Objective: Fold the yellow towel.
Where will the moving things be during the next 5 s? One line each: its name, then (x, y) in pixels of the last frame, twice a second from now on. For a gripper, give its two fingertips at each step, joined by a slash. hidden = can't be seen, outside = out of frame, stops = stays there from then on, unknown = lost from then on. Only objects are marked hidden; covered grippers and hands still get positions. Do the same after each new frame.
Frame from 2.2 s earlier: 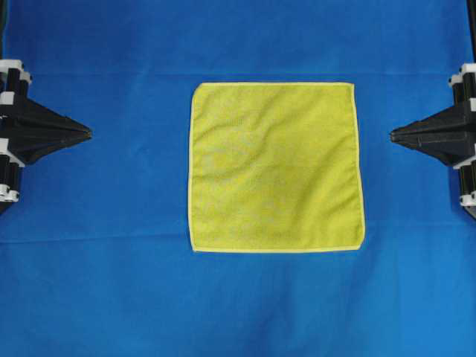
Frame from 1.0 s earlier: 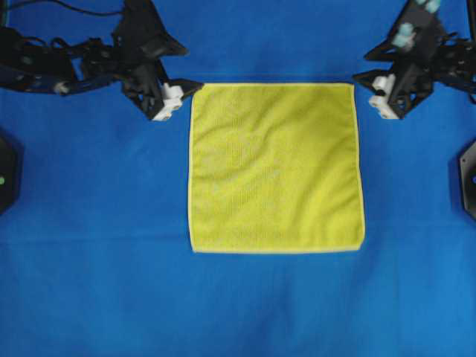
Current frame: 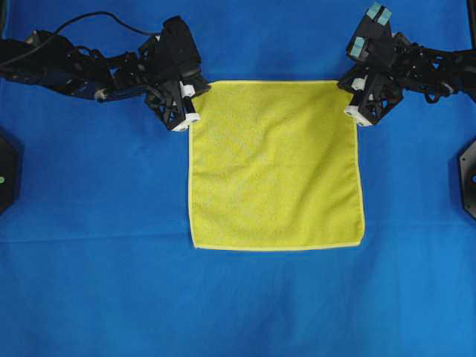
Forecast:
yellow towel: (274, 165) (274, 163) (275, 173) (277, 196) (277, 203) (277, 203) (277, 203) (277, 203) (277, 203) (277, 203) (277, 188)
robot's left gripper: (211, 81)/(213, 86) (207, 73)/(209, 78) (208, 112)/(209, 118) (207, 197)/(206, 203) (206, 224)/(204, 230) (209, 213)/(203, 242) (207, 188)/(202, 220) (211, 151)/(211, 181) (208, 148)/(208, 176) (202, 174)/(202, 180) (200, 164)/(200, 170)
robot's right gripper: (339, 87)/(345, 76) (344, 77)/(351, 66) (347, 107)/(353, 94) (354, 198)/(357, 185) (351, 232)/(352, 218) (349, 244)/(352, 210) (348, 203)/(355, 163) (345, 177)/(358, 141) (342, 178)/(355, 144) (347, 171)/(351, 158) (357, 151)/(362, 138)

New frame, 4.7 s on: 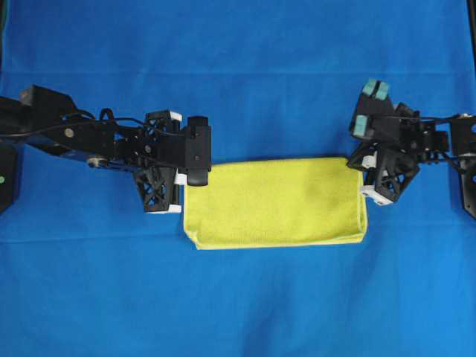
yellow towel: (277, 203) (278, 177) (297, 143) (296, 127) (287, 124) (331, 134) (318, 141) (285, 148) (276, 150) stops
robot's left gripper: (202, 173)/(202, 179) (201, 160)/(201, 167) (220, 175)/(219, 182) (283, 206)/(281, 214) (297, 210)/(296, 218) (350, 220)/(348, 228) (311, 224)/(310, 231) (262, 226)/(261, 233) (263, 219)/(259, 243) (235, 196)/(226, 243) (186, 144)/(181, 195)
robot's right gripper: (349, 168)/(354, 155) (366, 143)/(371, 129) (361, 96)/(369, 83) (317, 39)/(325, 27) (287, 26)/(295, 13) (332, 39)/(340, 26) (311, 47)/(318, 35) (258, 62)/(264, 50) (253, 71)/(269, 40) (262, 65)/(281, 29) (322, 85)/(340, 44)

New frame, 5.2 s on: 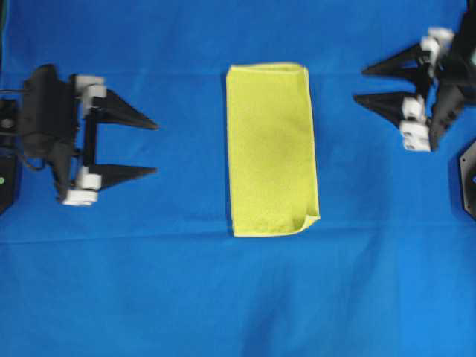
yellow towel: (272, 150) (272, 150) (272, 150) (272, 149) (271, 146) (272, 136) (273, 125) (273, 120) (271, 146) (271, 158) (271, 158)
robot's left gripper: (156, 120)/(153, 172) (141, 114)/(139, 166) (195, 69)/(204, 114) (227, 39)/(243, 74) (230, 55)/(237, 69) (236, 56)/(238, 62) (245, 26)/(248, 32) (243, 37)/(246, 44) (239, 121)/(240, 128) (235, 184)/(234, 191) (239, 184)/(238, 192)
robot's right gripper: (349, 106)/(364, 65) (357, 115)/(371, 74) (321, 80)/(342, 45) (295, 76)/(316, 45) (293, 73)/(309, 51) (299, 72)/(307, 61) (310, 45)/(319, 34) (310, 49)/(319, 38) (308, 117)/(315, 104) (302, 168)/(307, 154) (298, 175)/(304, 158)

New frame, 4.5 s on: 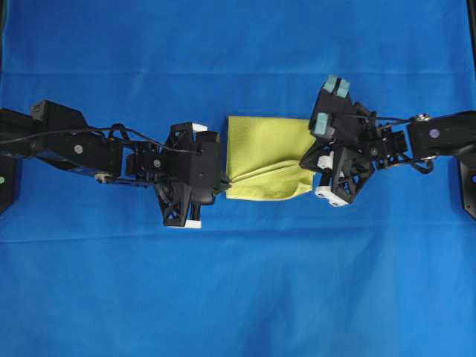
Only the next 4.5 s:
robot's left gripper: (235, 184)/(234, 191) (239, 184)/(238, 191) (238, 175)/(233, 211) (199, 156)/(193, 193) (115, 130)/(111, 170) (71, 131)/(67, 168) stops
robot's right gripper: (302, 167)/(307, 153) (298, 174)/(304, 159) (292, 196)/(302, 159) (321, 168)/(330, 124) (394, 144)/(400, 97) (412, 143)/(420, 101) stops

